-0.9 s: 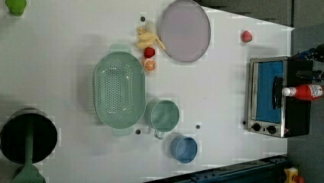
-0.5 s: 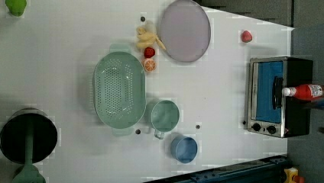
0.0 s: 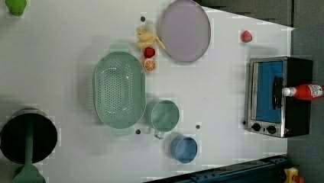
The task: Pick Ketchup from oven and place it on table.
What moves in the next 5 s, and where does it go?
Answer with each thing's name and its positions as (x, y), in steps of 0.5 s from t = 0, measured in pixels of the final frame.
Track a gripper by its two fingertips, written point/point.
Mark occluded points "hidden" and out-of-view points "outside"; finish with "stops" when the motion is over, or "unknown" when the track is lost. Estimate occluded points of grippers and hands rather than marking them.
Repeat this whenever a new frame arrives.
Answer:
red ketchup bottle: (306, 92) (306, 92) (306, 92) (306, 92) (305, 90) (304, 93) (310, 91) (320, 82) (322, 80) (278, 80) (240, 93)
black robot gripper: outside outside outside (317, 87)/(316, 108) (313, 82)/(312, 104) (312, 85)/(309, 104) (318, 84)/(314, 102) outside outside (272, 64)/(287, 85) (236, 80)/(250, 96)

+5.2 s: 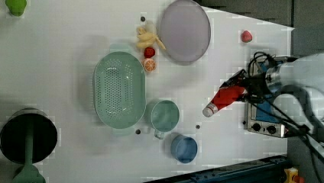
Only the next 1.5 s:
red ketchup bottle: (225, 98) (213, 105) (208, 105) (208, 105)
black robot gripper: (221, 86)/(235, 100) (210, 95)/(222, 109) (218, 84)/(231, 100) (235, 68)/(248, 87)

